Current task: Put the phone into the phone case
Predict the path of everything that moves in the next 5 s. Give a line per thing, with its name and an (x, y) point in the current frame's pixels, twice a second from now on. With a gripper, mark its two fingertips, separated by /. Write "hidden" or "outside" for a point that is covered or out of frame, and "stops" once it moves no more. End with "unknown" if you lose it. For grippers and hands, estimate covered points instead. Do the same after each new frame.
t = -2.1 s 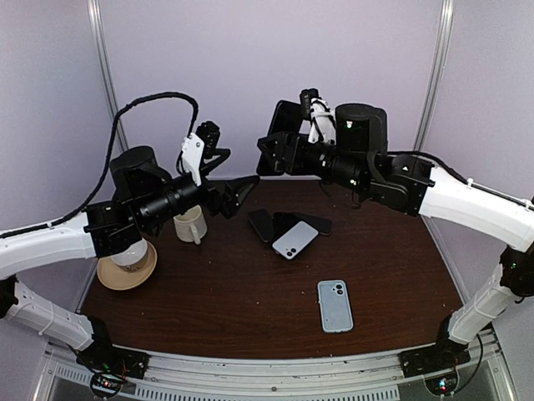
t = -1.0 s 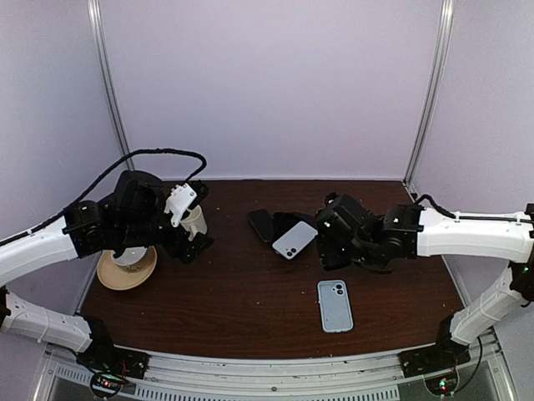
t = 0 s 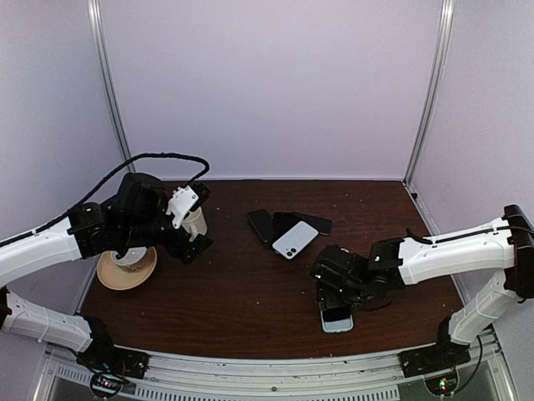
black phone: (335, 295) (335, 301) (335, 303) stops
right gripper: (323, 302)/(336, 298) (322, 308)/(338, 305) (320, 313)/(342, 310) (319, 314)/(344, 312) (319, 315)/(346, 313) (317, 317)/(350, 314) (313, 315)/(354, 311) (311, 310)/(352, 305) (311, 312)/(349, 307) (310, 314)/(345, 309) (312, 316)/(347, 313)

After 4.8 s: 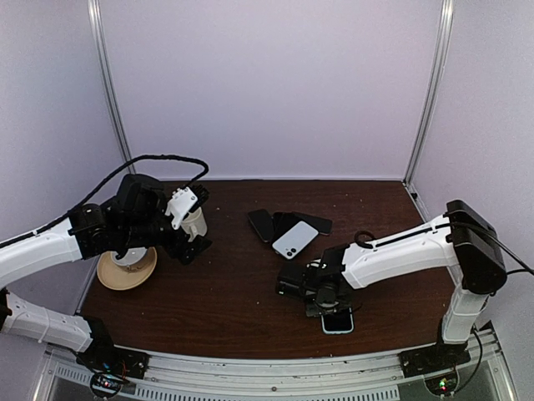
black phone: (335, 307) (335, 307) (335, 307) (335, 307) (335, 307) (309, 284) (265, 244) (242, 221) (239, 215) (237, 223) (231, 260)
light blue phone case: (335, 307) (335, 307) (335, 307) (335, 307) (335, 307) (309, 284) (264, 244) (242, 221) (239, 215) (237, 223) (231, 260)
left gripper: (212, 242)/(199, 219) (212, 242)/(199, 219) (212, 242)/(199, 219) (212, 241)/(199, 219) (212, 242)/(199, 219) (217, 239)/(202, 218) (226, 233)/(209, 215) (227, 219)/(215, 208) (231, 210)/(225, 207) (228, 219)/(223, 215) (219, 253)/(214, 247)
right gripper: (310, 316)/(344, 312) (315, 317)/(352, 313) (318, 318)/(359, 313) (318, 322)/(361, 316) (319, 323)/(357, 319) (298, 303)/(327, 294) (260, 268)/(280, 249) (240, 250)/(259, 229) (236, 245)/(256, 224) (236, 249)/(255, 229) (241, 254)/(248, 245)

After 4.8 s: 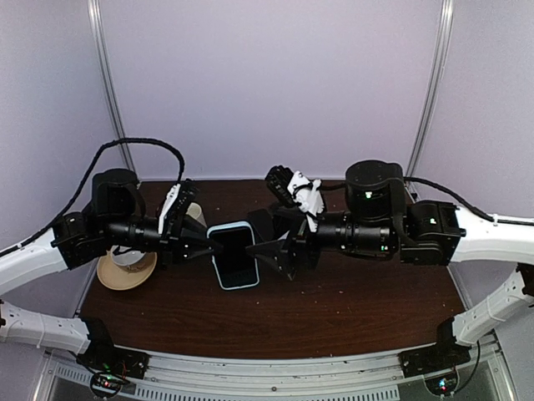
black phone: (234, 256) (227, 268) (231, 258) (233, 244) (235, 255) (235, 261) (233, 262) (231, 262) (229, 252) (231, 234) (265, 240)
light blue phone case: (234, 256) (227, 268) (231, 258) (233, 244) (235, 255) (235, 261) (233, 262) (231, 262) (229, 252) (231, 234) (265, 240)
left gripper: (223, 248)/(219, 245) (212, 262)/(205, 251) (215, 260)/(207, 240) (221, 254)/(215, 240) (226, 263)/(221, 258) (224, 268)/(220, 264) (222, 269)/(219, 265) (221, 268)/(218, 264) (221, 259)/(217, 255) (223, 245)/(218, 237) (220, 240)/(209, 220)
right gripper: (245, 250)/(251, 245) (231, 264)/(240, 246) (236, 253)/(244, 243) (239, 237)/(246, 232) (237, 231)/(248, 189) (231, 237)/(240, 197) (225, 243)/(231, 222) (225, 250)/(233, 234) (228, 259)/(239, 237) (235, 250)/(243, 246) (270, 254)/(274, 248)

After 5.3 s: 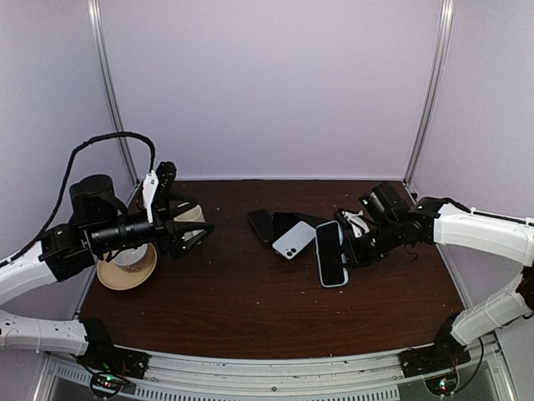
black phone: (331, 254) (353, 271) (358, 276) (359, 278) (361, 280) (366, 279) stops
light blue phone case: (331, 254) (353, 271) (358, 276) (359, 278) (361, 280) (366, 279) stops
left gripper: (214, 227)/(198, 201) (214, 228)/(196, 204) (214, 229)/(196, 205) (214, 230)/(196, 205) (214, 231)/(195, 206) (214, 231)/(195, 206) (214, 232)/(195, 205) (217, 234)/(196, 205) (220, 238)/(199, 207) stops
right gripper: (341, 264)/(339, 251) (355, 276)/(357, 265) (351, 280)/(355, 272) (342, 283)/(348, 278) (336, 286)/(345, 283) (343, 288)/(354, 283) (338, 270)/(355, 270) (300, 228)/(309, 234) (300, 227)/(312, 239) (298, 233)/(309, 241) (299, 231)/(307, 238)

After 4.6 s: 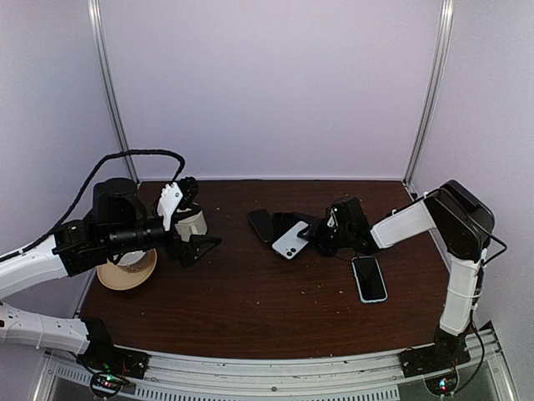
silver-white phone: (295, 240) (295, 237) (296, 235) (295, 223) (283, 207) (279, 202) (278, 190) (277, 178) (273, 171) (269, 163) (270, 168)
left gripper: (222, 240)/(201, 209) (222, 241)/(201, 209) (222, 241)/(202, 210) (225, 248)/(207, 215) (227, 259)/(218, 226) (223, 209)/(216, 190) (243, 186)/(237, 176) (257, 173)/(253, 170) (257, 171)/(253, 169) (257, 170)/(253, 167) (258, 180)/(254, 176)
right gripper: (298, 235)/(308, 242) (300, 230)/(307, 236) (301, 227)/(307, 231) (298, 213)/(304, 216) (286, 200)/(292, 199) (283, 198)/(284, 205) (282, 193)/(280, 194) (279, 187)/(275, 183) (275, 180)/(271, 176) (271, 173)/(266, 169) (279, 194)/(262, 157)

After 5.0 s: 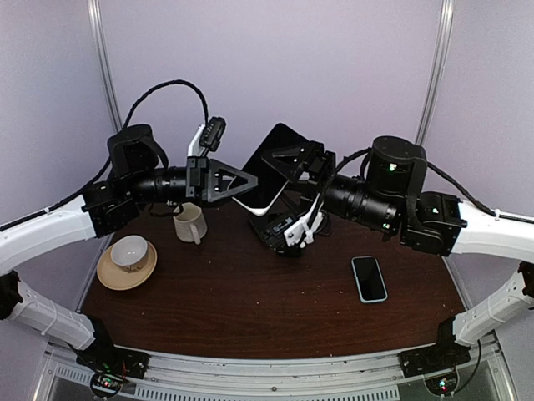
silver-white phone: (270, 169) (211, 153) (200, 184) (197, 193) (197, 194) stops
black phone case: (285, 235) (285, 235) (285, 235) (285, 235) (285, 235) (285, 240) (284, 247) (284, 282) (288, 313) (292, 322) (292, 322)
left gripper: (258, 181)/(254, 177) (202, 171)/(198, 167) (191, 201)/(186, 197) (188, 209)/(183, 205) (188, 210)/(183, 206) stops
right gripper: (279, 196)/(261, 156) (277, 194)/(287, 138) (298, 196)/(286, 161) (298, 231)/(290, 207) (296, 243)/(293, 230) (300, 245)/(297, 236) (306, 249)/(302, 240) (307, 278)/(304, 271) (303, 305)/(302, 298) (299, 304)/(297, 297) (304, 334)/(299, 319)

